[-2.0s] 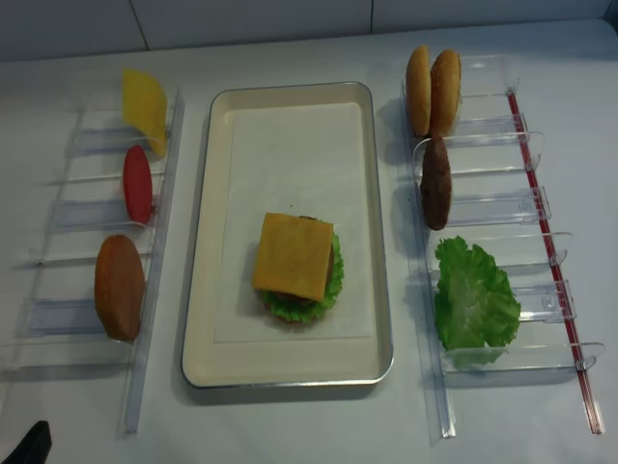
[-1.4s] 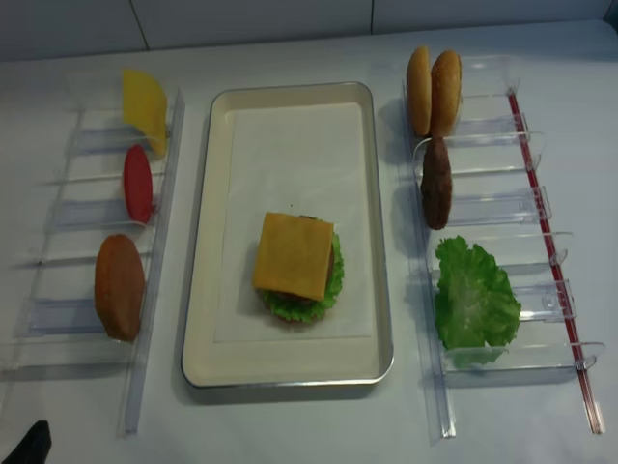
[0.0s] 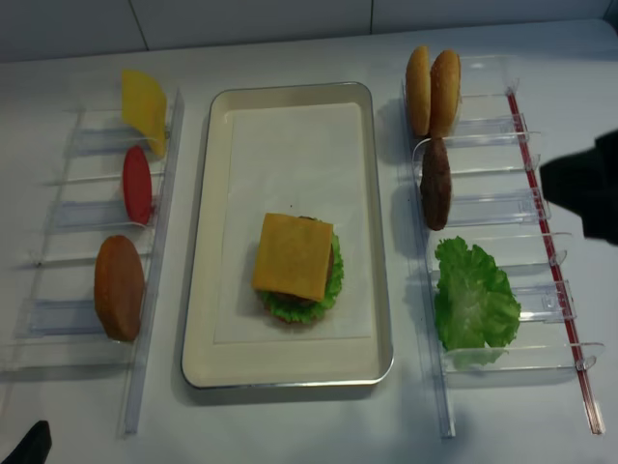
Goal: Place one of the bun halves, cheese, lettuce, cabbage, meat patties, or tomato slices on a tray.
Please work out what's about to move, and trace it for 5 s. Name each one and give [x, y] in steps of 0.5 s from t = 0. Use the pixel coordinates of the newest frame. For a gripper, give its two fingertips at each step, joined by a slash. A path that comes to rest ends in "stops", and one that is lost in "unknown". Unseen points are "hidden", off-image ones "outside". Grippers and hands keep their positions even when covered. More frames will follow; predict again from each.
sesame bun top: [418, 91] [418, 91] [418, 91] [418, 91] [418, 91] [418, 91] [418, 91] [418, 91] [434, 68] [453, 39] [472, 10]
right gripper: [542, 181]/[547, 188] [475, 121]/[483, 127] [424, 79]/[433, 79] [414, 68]/[433, 67] [405, 56]/[434, 55] [402, 63]/[434, 62] [404, 75]/[432, 73] [406, 75]/[431, 73] outside outside outside

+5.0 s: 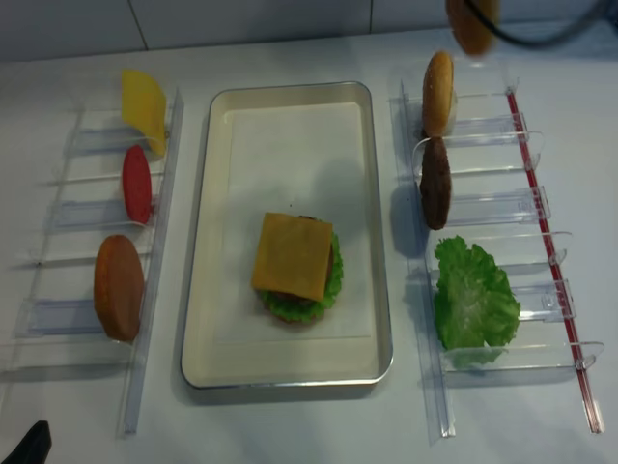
sesame bun top: [472, 10] [448, 158] [395, 204] [348, 214] [307, 230] [297, 237] [293, 240] [292, 243] [295, 247] stops
right gripper: outside [425, 171]/[445, 186] [385, 178]/[407, 193] [344, 183]/[366, 199] [307, 196]/[332, 213] [297, 200]/[322, 218] [292, 203]/[318, 220] [288, 204]/[317, 223] [282, 199]/[323, 229] [278, 195]/[314, 218] [289, 208]/[311, 217]

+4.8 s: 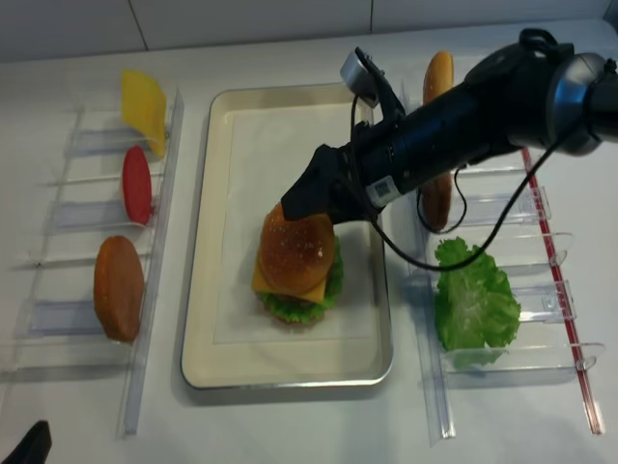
right gripper: [285, 210]/[311, 221] [296, 205]/[311, 211] [310, 193]/[317, 196] [339, 151]/[345, 155] [407, 81]/[413, 83] [494, 71]/[501, 74] outside outside outside outside outside

